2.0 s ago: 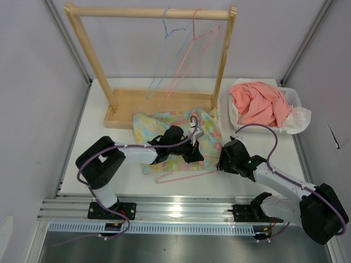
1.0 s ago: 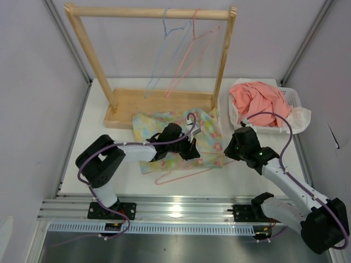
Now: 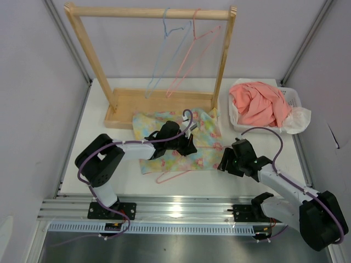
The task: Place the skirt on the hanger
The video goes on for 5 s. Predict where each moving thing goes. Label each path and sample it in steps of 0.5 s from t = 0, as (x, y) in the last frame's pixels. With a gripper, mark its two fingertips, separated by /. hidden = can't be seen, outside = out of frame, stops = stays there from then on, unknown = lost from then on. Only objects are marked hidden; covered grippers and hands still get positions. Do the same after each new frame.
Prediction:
floral pastel skirt: (179, 141) (179, 141) (184, 141) (187, 142) (188, 143) (188, 143) (187, 143) (186, 143) (186, 145) (187, 147) (187, 150)
pink wire hanger: (189, 159) (189, 159) (189, 158) (189, 155) (189, 153) (188, 151) (187, 149) (185, 147) stops
robot's left gripper: (196, 150)/(196, 150) (196, 150)/(196, 150) (195, 149)/(195, 149) (192, 146)/(192, 146) (192, 143)/(192, 143) (193, 141)/(193, 141) (193, 139)/(193, 139) (191, 139)/(191, 139) stops
robot's right gripper: (218, 168)/(229, 171) (217, 165)/(222, 167) (233, 154)/(234, 154) (241, 145)/(242, 146) (229, 151)/(240, 155) (194, 165)/(205, 163) (170, 177)/(182, 172) (169, 178)/(174, 176) (171, 185)/(171, 185) (175, 189)/(175, 189) (170, 188)/(183, 179)

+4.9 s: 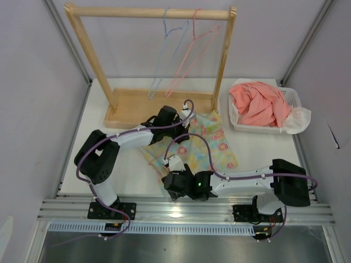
floral pastel skirt: (188, 150) (186, 153) (188, 154) (187, 151) (181, 145) (165, 148) (146, 147) (136, 137) (131, 102) (131, 80) (132, 68)
pink wire hanger: (183, 147) (179, 149) (182, 149) (181, 143) (176, 132) (158, 133) (140, 135) (129, 123) (121, 90) (117, 67) (118, 55)
robot's left gripper: (188, 138)/(188, 138) (184, 143)/(184, 143) (192, 142)/(192, 142) (192, 134)/(192, 134) (184, 120)/(184, 120) (166, 119)/(166, 119) (144, 115)/(144, 115) (132, 103)/(132, 103) (122, 71)/(122, 71) (119, 53)/(119, 53) (116, 39)/(116, 39)
robot's right gripper: (171, 190)/(184, 181) (197, 138)/(212, 137) (215, 135)/(230, 137) (219, 135)/(234, 136) (219, 132)/(233, 132) (216, 122)/(230, 123) (214, 121)/(228, 121) (213, 121)/(227, 121) (213, 120)/(227, 120) (213, 117)/(227, 117) (210, 116)/(223, 115)

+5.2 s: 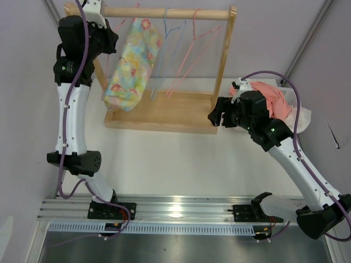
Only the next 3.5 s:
floral pastel skirt: (133, 65) (132, 62) (126, 65) (123, 68) (122, 77) (117, 77) stops
pink wire hanger: (119, 53) (118, 52) (113, 53) (111, 55) stops
robot's left gripper: (117, 35)/(117, 35) (117, 34)/(117, 34) (112, 37)/(112, 37) (107, 40)/(113, 40) (98, 40)/(108, 40) (85, 57)/(98, 55) (132, 102)/(142, 103) (151, 132)/(160, 135)
robot's right gripper: (209, 116)/(223, 115) (209, 116)/(223, 115) (209, 116)/(222, 116) (209, 117)/(222, 117) (209, 119)/(222, 118) (210, 118)/(224, 118) (218, 117)/(233, 117) (220, 129)/(234, 130)

